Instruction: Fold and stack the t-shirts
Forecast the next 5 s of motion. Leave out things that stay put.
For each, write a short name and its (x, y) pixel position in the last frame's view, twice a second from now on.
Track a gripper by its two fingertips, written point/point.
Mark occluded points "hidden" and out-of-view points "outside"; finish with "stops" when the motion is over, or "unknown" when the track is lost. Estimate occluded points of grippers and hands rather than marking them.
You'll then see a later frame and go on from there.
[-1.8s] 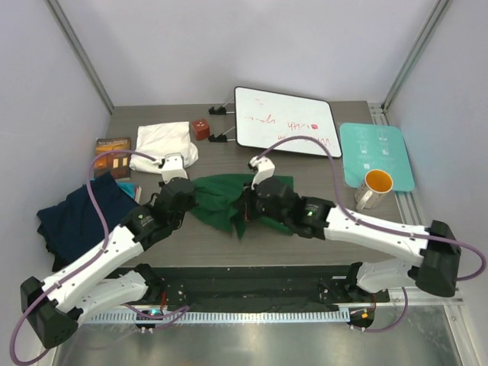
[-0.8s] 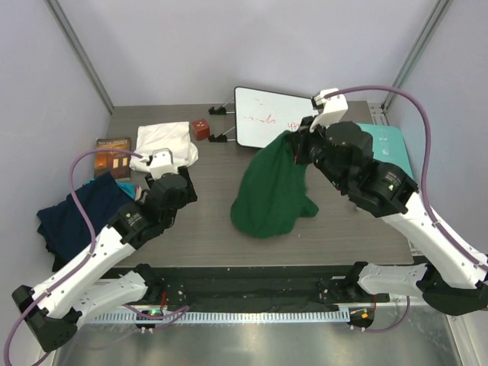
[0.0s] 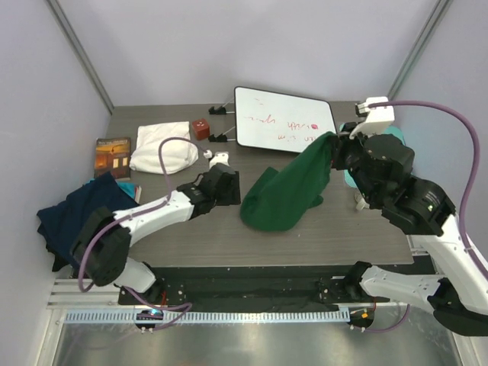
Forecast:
green t-shirt: (288, 188) (299, 200) (285, 201) (263, 189) (261, 182) (264, 174) (265, 195) (270, 173) (253, 156) (244, 193) (244, 197)
robot's left gripper: (222, 195)/(239, 195) (247, 196)/(261, 196) (257, 194)/(257, 194) (203, 167)/(203, 167) (166, 175)/(166, 175) (154, 171)/(154, 171) (178, 173)/(178, 173) (189, 139)/(189, 139) (171, 142)/(171, 142) (182, 202)/(182, 202) (161, 207)/(177, 206)
robot's right gripper: (332, 136)/(332, 136) (328, 150)/(328, 150) (328, 154)/(328, 154) (334, 157)/(334, 157) (349, 147)/(349, 147) (363, 127)/(363, 127) (337, 142)/(337, 142) (337, 117)/(337, 117) (339, 108)/(339, 108) (319, 186)/(319, 186) (322, 212)/(331, 213)

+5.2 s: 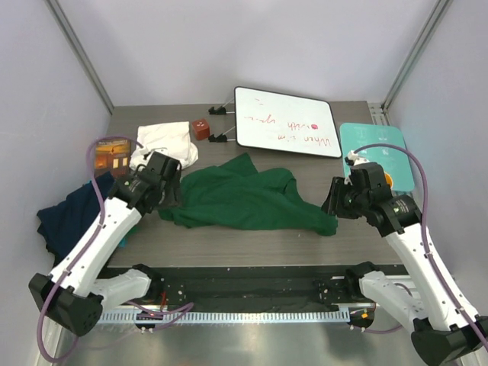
green t-shirt: (244, 199) (244, 201) (245, 203) (244, 211) (243, 212) (244, 211) (250, 207) (273, 188) (285, 206) (288, 212) (288, 212)
robot's left gripper: (157, 203)/(176, 200) (194, 190)/(205, 189) (218, 203)/(222, 203) (217, 227)/(217, 227) (215, 229)/(215, 229) (214, 229)/(214, 229) (211, 226)/(215, 227) (203, 197)/(218, 198) (215, 190)/(229, 190) (250, 194)/(262, 196) (256, 205)/(268, 208)
robot's right gripper: (323, 207)/(333, 209) (300, 183)/(308, 184) (288, 185)/(296, 186) (287, 179)/(297, 180) (276, 177)/(287, 179) (275, 180)/(275, 180) (288, 161)/(288, 161) (303, 126)/(303, 126) (309, 169)/(309, 169) (315, 197)/(315, 197) (315, 197)/(315, 197)

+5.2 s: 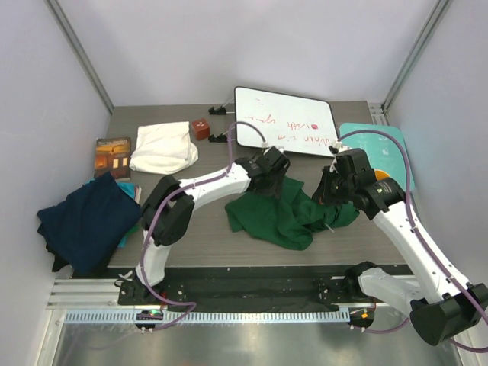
green t-shirt: (288, 212) (288, 212) (289, 213) (275, 211) (257, 209) (247, 195) (247, 188) (249, 190) (249, 159) (244, 174) (240, 202)
robot's left gripper: (264, 193)/(277, 195) (276, 184)/(288, 186) (278, 199)/(280, 199) (252, 194)/(252, 194) (194, 176)/(194, 176) (156, 173)/(156, 173) (123, 185)/(123, 185) (106, 189)/(106, 189) (142, 117)/(142, 117) (163, 169)/(163, 169) (164, 212)/(164, 212)
robot's right gripper: (315, 197)/(315, 197) (316, 198)/(316, 198) (315, 202)/(315, 202) (316, 203)/(316, 203) (316, 184)/(316, 184) (324, 139)/(324, 139) (365, 118)/(365, 118) (378, 120)/(378, 120) (355, 89)/(355, 89) (342, 141)/(342, 141) (318, 209)/(318, 209)

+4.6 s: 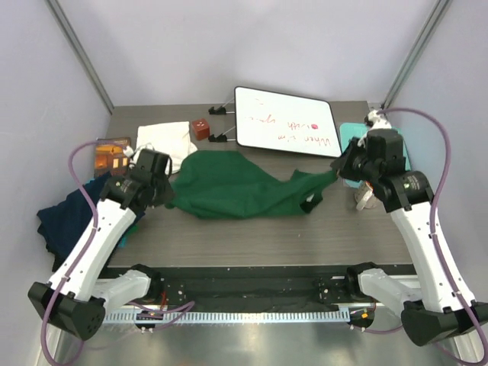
green t-shirt: (242, 188) (239, 208) (237, 216) stops
robot's left gripper: (168, 196)/(168, 196) (160, 215)/(166, 212) (180, 169)/(189, 165) (214, 167)/(224, 164) (221, 152)/(231, 149) (219, 164)/(229, 161) (224, 167)/(224, 167) (204, 152)/(204, 152) (202, 162)/(214, 159) (214, 170)/(226, 167) (220, 160)/(231, 157)
robot's right gripper: (335, 164)/(335, 164) (316, 215)/(316, 215) (318, 215)/(318, 215) (322, 214)/(322, 214) stops

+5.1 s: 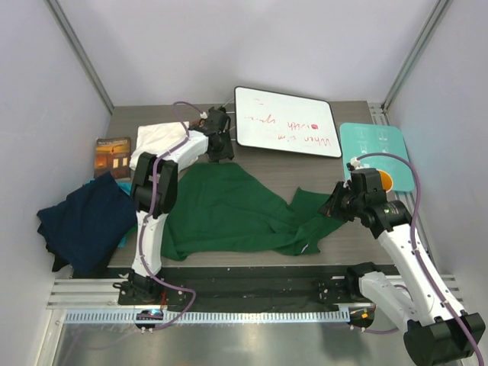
green t-shirt: (237, 216) (237, 216) (235, 214) (231, 207) (240, 213) (245, 216) (247, 217) (249, 218) (249, 219) (250, 219) (249, 204)
robot's left gripper: (220, 161)/(231, 158) (220, 165)/(230, 163) (220, 174)/(220, 174) (197, 146)/(197, 146) (175, 170)/(175, 170) (173, 187)/(173, 187) (172, 203)/(172, 203) (174, 202)/(174, 202) (175, 202)/(175, 202) (175, 203)/(175, 203) (166, 198)/(166, 198)
robot's right gripper: (321, 210)/(321, 210) (321, 210)/(321, 210) (321, 210)/(321, 210) (328, 200)/(328, 200) (342, 182)/(342, 182) (327, 209)/(339, 214) (314, 189)/(326, 194) (301, 185)/(313, 190) (300, 178)/(312, 183) (305, 180)/(305, 180) (322, 147)/(322, 147)

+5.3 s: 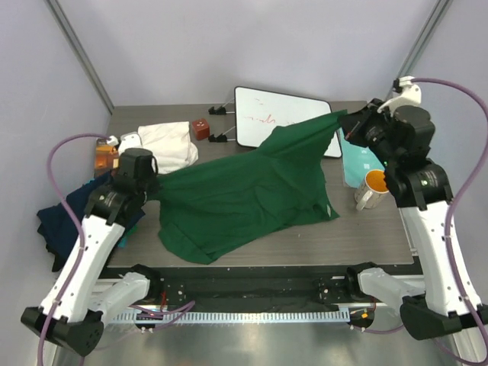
green t-shirt: (249, 192) (262, 209) (266, 222) (267, 222) (267, 222) (268, 222) (267, 222) (267, 222) (259, 216) (243, 201) (233, 191)
robot's left gripper: (150, 180)/(150, 180) (144, 186)/(161, 181) (177, 203)/(189, 199) (209, 214)/(221, 213) (211, 216)/(221, 216) (213, 217)/(216, 217) (213, 214)/(214, 214) (213, 211)/(213, 211) (191, 168)/(191, 168) (149, 143)/(149, 143) (124, 151)/(124, 151)
robot's right gripper: (343, 117)/(343, 117) (359, 156)/(359, 156) (336, 205)/(336, 205) (331, 208)/(331, 208) (330, 206)/(330, 206) (330, 207)/(330, 207) (329, 207)/(329, 207) (329, 207)/(329, 207) (333, 190)/(333, 190) (349, 133)/(349, 133) (382, 120)/(382, 120)

